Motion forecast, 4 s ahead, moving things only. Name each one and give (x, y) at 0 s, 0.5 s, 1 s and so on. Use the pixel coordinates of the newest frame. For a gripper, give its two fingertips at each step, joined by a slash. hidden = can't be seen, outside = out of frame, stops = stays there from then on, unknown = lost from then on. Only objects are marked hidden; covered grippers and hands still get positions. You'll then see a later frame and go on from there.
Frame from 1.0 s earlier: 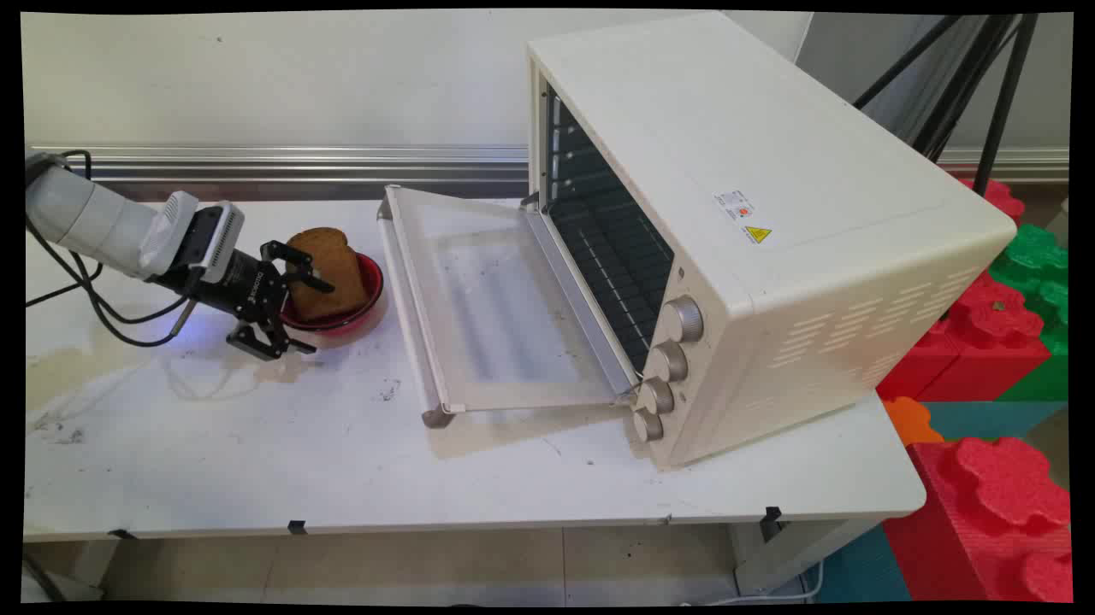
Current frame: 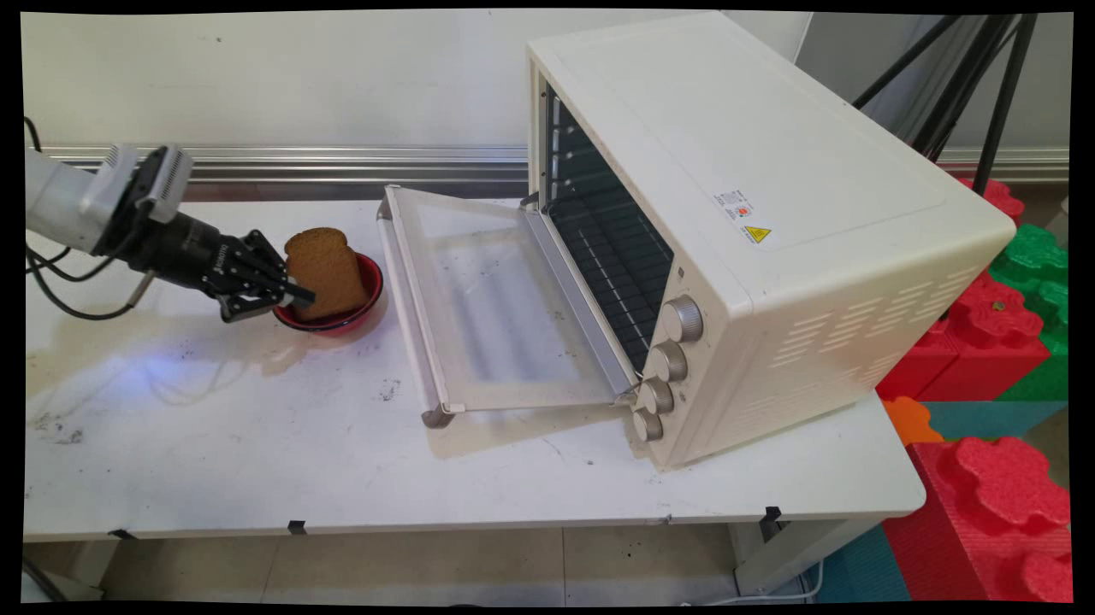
glass oven door with handle: (496, 302) (496, 302) (496, 302) (496, 302) (496, 302) (496, 302) (502, 296) (515, 278) (528, 261)
black robot gripper: (315, 294)/(311, 302) (311, 294)/(308, 302) (308, 294)/(304, 302) (333, 301)/(329, 309) (367, 307)/(364, 316) (386, 305)/(383, 316) (404, 291)/(402, 303) (422, 257)/(420, 269) (439, 224)/(438, 236)

